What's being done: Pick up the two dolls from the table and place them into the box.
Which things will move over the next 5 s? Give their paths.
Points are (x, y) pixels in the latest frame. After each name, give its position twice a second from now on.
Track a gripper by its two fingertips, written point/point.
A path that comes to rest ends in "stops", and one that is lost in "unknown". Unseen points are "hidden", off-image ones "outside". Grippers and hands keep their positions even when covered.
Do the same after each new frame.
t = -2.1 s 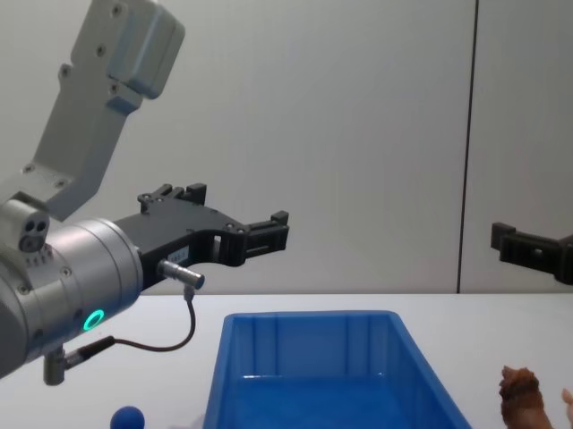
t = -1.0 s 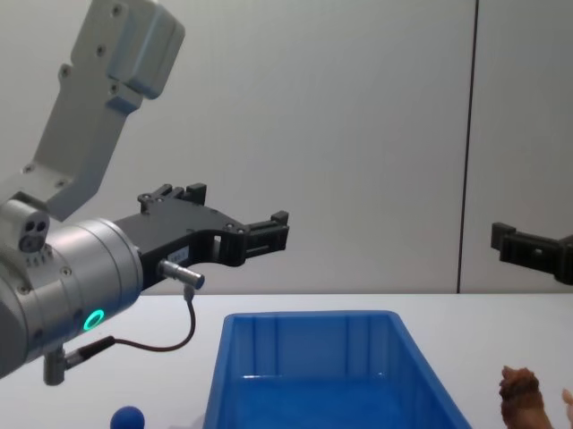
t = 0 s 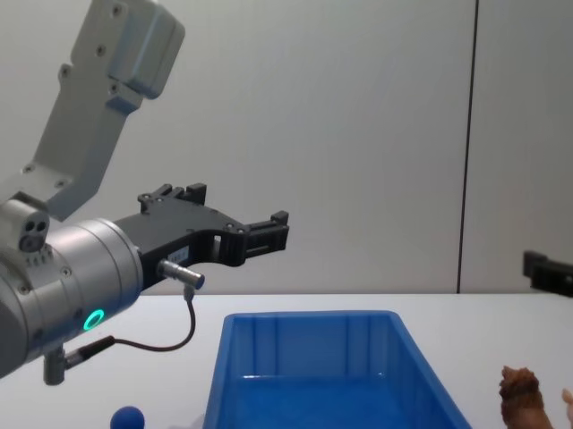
pink toy pig: (569, 405) (569, 405) (569, 405) (569, 405) (569, 405) (567, 395) (561, 347) (513, 312) hidden hidden hidden
right gripper: (534, 262)/(571, 250) outside outside outside outside outside (570, 374)/(571, 366) (508, 338)/(535, 329) (433, 329)/(481, 316) (359, 329)/(425, 312) (375, 322)/(451, 304)

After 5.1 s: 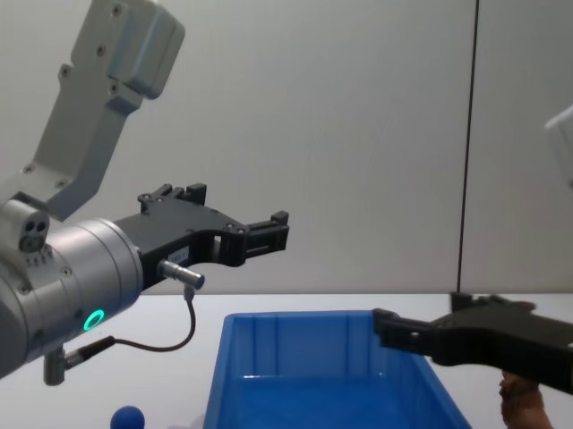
brown toy lion: (524, 402) (524, 402) (524, 402) (524, 402) (525, 398) (526, 395) (504, 338) (444, 308) (376, 357) (343, 394) (322, 416)
right gripper: (383, 320)/(460, 302) (449, 330)/(533, 311) (487, 373)/(571, 352) (499, 419)/(571, 401) (515, 422)/(569, 408) (530, 425)/(565, 416) (505, 364)/(541, 355) (446, 325)/(483, 316) (393, 322)/(436, 312) (406, 321)/(472, 309) (437, 320)/(520, 309)

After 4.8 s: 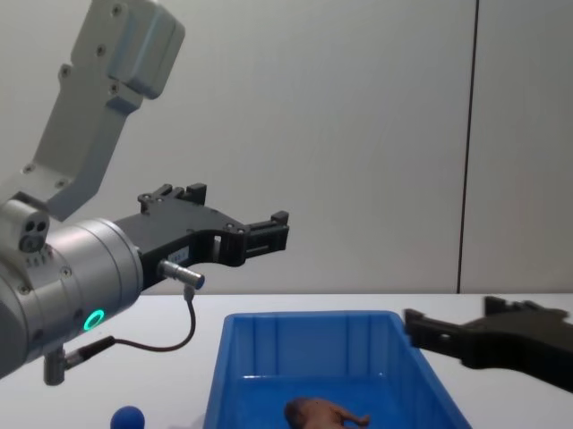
blue gourd-shaped toy: (127, 420) (127, 420) (127, 420) (127, 420) (127, 420) (127, 420) (127, 420) (122, 420) (132, 398) (168, 334) (235, 309)
left gripper: (197, 193)/(280, 221) (197, 193)/(280, 221) (182, 201)/(265, 229) (124, 246)/(207, 272) (88, 298)/(171, 322) (81, 349)/(162, 374) (92, 391)/(161, 415) (107, 414)/(146, 425) (118, 380)/(149, 388) (155, 310)/(182, 317) (230, 255)/(261, 264)
right gripper: (414, 320)/(494, 307) (473, 320)/(559, 312) (491, 320)/(571, 313) (495, 321)/(571, 313) stops

